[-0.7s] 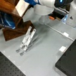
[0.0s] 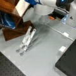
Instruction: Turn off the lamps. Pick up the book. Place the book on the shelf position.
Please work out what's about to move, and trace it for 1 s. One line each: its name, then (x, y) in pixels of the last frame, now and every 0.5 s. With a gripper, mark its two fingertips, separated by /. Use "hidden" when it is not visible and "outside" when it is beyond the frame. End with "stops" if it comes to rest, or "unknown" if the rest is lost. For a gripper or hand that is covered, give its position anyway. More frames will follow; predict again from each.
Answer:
gripper: outside outside outside/(44, 2)

